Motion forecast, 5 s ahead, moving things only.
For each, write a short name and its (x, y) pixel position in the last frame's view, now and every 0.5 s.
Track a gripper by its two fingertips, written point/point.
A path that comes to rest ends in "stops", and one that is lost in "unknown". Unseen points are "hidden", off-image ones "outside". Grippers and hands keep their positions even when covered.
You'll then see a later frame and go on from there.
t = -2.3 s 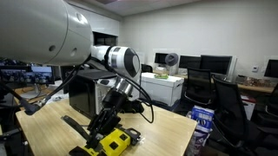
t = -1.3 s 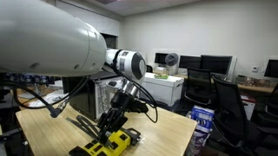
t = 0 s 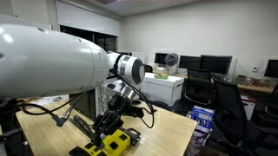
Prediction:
gripper: (93, 145)/(96, 147) (90, 145)/(93, 147) (87, 147)/(90, 149) (85, 147)/(88, 148) (85, 147)/(88, 149) (87, 147)/(90, 149) (87, 146)/(90, 148) (89, 147)/(92, 149) (90, 146)/(93, 148) stops

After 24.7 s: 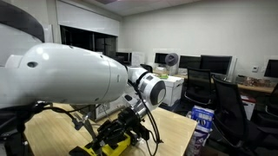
black-handled pliers: (91, 133) (91, 133) (89, 132) (91, 130) (92, 130) (94, 132) (95, 131) (96, 129) (95, 129) (93, 130) (92, 130)
gripper: (91, 147)/(93, 150) (91, 147)/(92, 150) (89, 146)/(91, 149) (92, 145)/(94, 148) (92, 145)/(94, 148) (96, 147)/(98, 150) (97, 149)/(99, 151) (96, 145)/(99, 148) (95, 143)/(97, 145) (92, 144)/(94, 147) (91, 145)/(94, 148)

